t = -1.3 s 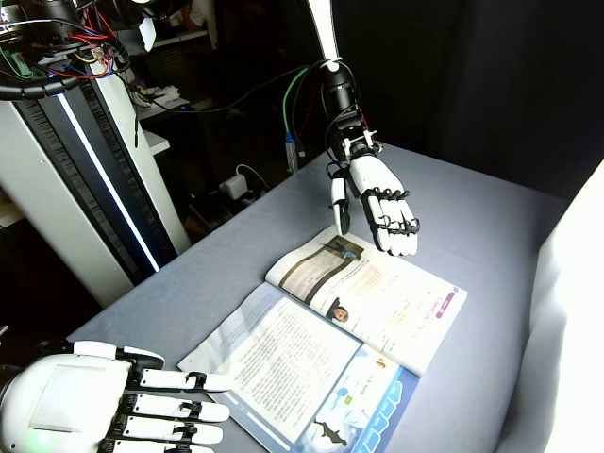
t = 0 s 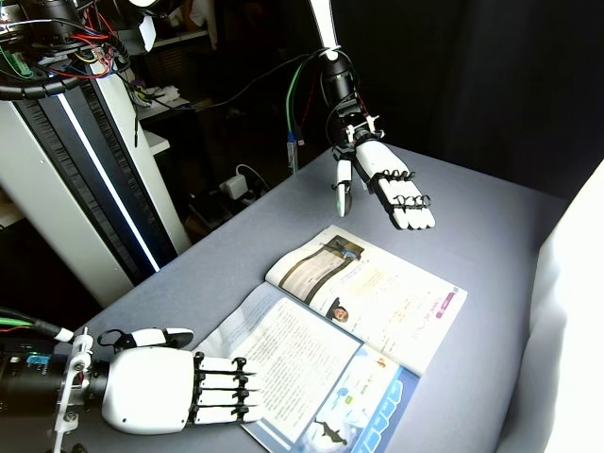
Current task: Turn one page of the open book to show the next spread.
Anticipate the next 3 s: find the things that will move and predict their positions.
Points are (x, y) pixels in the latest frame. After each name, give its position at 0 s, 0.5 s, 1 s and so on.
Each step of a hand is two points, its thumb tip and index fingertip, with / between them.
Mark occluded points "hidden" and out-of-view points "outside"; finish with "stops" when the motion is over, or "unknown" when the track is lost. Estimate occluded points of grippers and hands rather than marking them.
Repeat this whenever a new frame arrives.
printed book page: (302, 378) (327, 360) (357, 296) (359, 294) stops
left white robot hand: (192, 335)/(261, 366) (222, 316)/(289, 344) (263, 266)/(337, 277) (249, 227)/(325, 218) (235, 188)/(313, 159) (221, 207)/(300, 187) (208, 263)/(288, 275)
right white robot hand: (342, 216)/(403, 227) (343, 217)/(400, 228) (343, 221)/(389, 239) (342, 218)/(386, 240) (341, 215)/(384, 241) (344, 210)/(393, 229) (348, 205)/(409, 208)

